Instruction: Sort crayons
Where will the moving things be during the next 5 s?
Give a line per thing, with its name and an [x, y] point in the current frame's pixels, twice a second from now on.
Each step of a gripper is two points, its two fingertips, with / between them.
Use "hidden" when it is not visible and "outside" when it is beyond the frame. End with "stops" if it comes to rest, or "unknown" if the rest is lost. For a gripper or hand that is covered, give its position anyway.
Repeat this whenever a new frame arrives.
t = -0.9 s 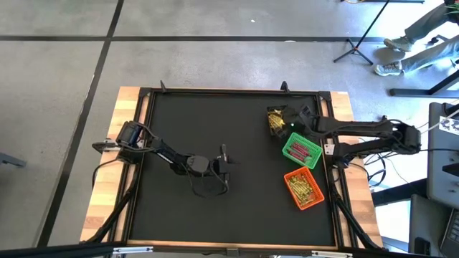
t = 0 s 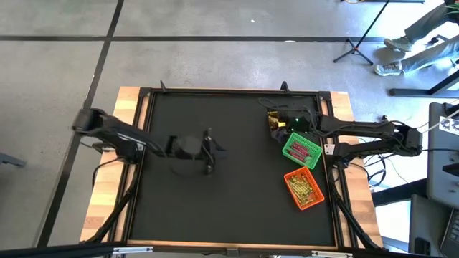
left gripper: [226, 149]/[226, 151] [199, 140]/[202, 147] [192, 141]/[195, 147] [187, 141]/[189, 148] [183, 142]/[185, 148] stops
right gripper: [273, 122]/[275, 115] [275, 121]/[277, 119] [281, 124]/[283, 122] [287, 127]/[288, 125] [290, 129]/[292, 127] stops

